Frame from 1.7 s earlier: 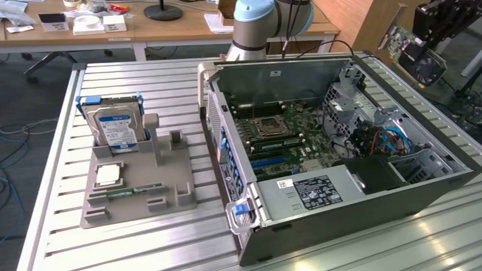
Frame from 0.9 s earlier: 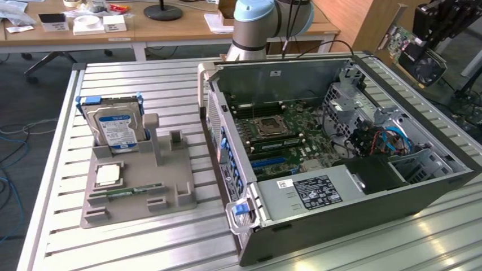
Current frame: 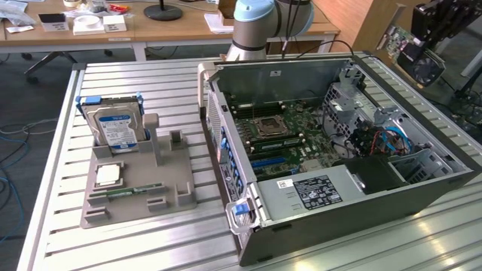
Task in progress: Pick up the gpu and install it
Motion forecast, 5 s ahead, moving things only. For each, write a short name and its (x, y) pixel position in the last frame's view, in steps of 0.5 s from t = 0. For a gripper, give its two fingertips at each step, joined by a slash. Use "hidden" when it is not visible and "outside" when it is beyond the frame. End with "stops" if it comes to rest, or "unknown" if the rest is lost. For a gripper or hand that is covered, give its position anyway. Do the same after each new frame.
graphics card: (413, 55) (407, 55) (401, 56) (394, 56) (384, 57) (376, 58) (369, 58) (364, 59) (360, 60) (359, 61) (358, 64)
gripper: (421, 54)/(414, 54) (417, 54)/(410, 54) (410, 54)/(403, 55) (402, 55)/(395, 55) (394, 55)/(386, 56) (385, 56)/(377, 57) (376, 56)/(368, 57) (369, 57)/(361, 58) (369, 57)/(361, 58) (368, 58)/(361, 58) (367, 61)/(359, 61)

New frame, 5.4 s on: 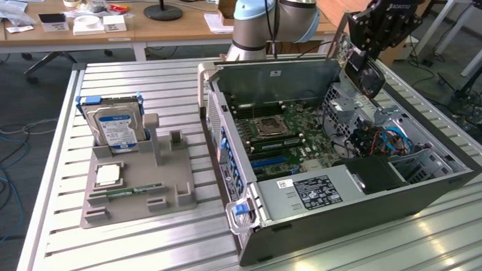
graphics card: (357, 66) (355, 70) (354, 73) (352, 77) (351, 79) (350, 80) (348, 81) stops
gripper: (366, 64)/(358, 64) (364, 68)/(356, 68) (362, 72)/(355, 73) (360, 76)/(353, 77) (359, 80)/(351, 80) (358, 80)/(351, 80) (356, 81)/(348, 81) stops

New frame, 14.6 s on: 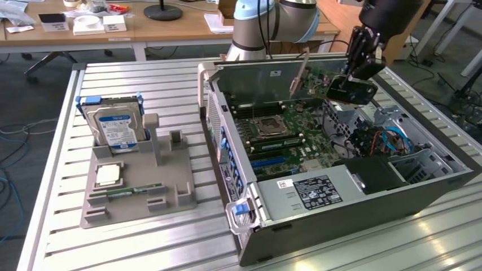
graphics card: (336, 85) (335, 86) (334, 87) (334, 88) (334, 89) (334, 90) (334, 91) (334, 92) (332, 93) (330, 94) (328, 96)
gripper: (344, 83)/(346, 88) (344, 83)/(346, 88) (343, 83)/(346, 88) (343, 83)/(346, 89) (343, 84)/(347, 89) (342, 84)/(347, 89) (342, 84)/(347, 90) (342, 85)/(347, 91) (338, 88)/(343, 93) stops

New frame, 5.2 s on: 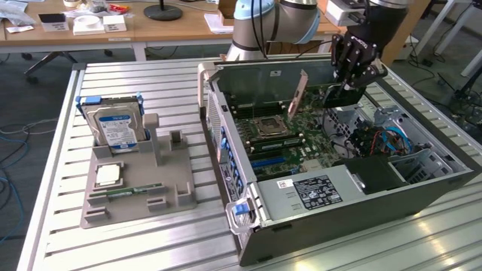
graphics card: (327, 96) (324, 98) (321, 100) (319, 102) (319, 102) (319, 102) (317, 103) (316, 104) stops
gripper: (336, 90)/(340, 95) (333, 91)/(338, 96) (330, 93)/(334, 99) (327, 96)/(331, 102) (327, 96)/(331, 102) (327, 96)/(331, 102) (326, 97)/(330, 102) (324, 98)/(328, 103) stops

